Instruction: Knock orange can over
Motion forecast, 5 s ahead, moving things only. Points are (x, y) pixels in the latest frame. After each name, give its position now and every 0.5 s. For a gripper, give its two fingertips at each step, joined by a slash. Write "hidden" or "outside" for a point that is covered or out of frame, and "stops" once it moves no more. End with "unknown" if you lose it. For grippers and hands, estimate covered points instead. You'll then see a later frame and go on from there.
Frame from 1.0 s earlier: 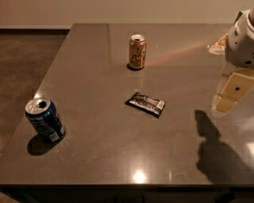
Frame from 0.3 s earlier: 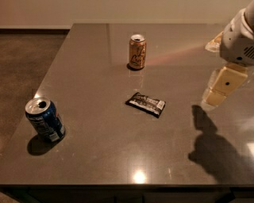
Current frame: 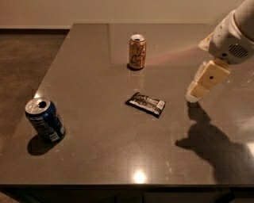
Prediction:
orange soda can: (137, 52) (137, 52) (137, 52) (137, 52) (137, 52) (134, 53) (134, 53) (132, 48) (128, 44) (135, 54) (145, 67)
robot gripper: (190, 99)/(200, 46) (166, 84)/(186, 45) (144, 73)/(168, 43) (126, 64)/(150, 40) (114, 58)/(137, 38) (120, 51)/(132, 42) (123, 47)/(131, 42) (120, 42)/(128, 37) (114, 40)/(123, 35) (121, 54)/(129, 47) (132, 71)/(138, 60)

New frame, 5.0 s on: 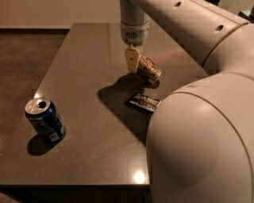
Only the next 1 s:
orange soda can: (145, 67) (141, 71) (136, 75)
robot gripper: (132, 71)/(138, 60) (131, 78)/(134, 65) (129, 85)/(131, 70)

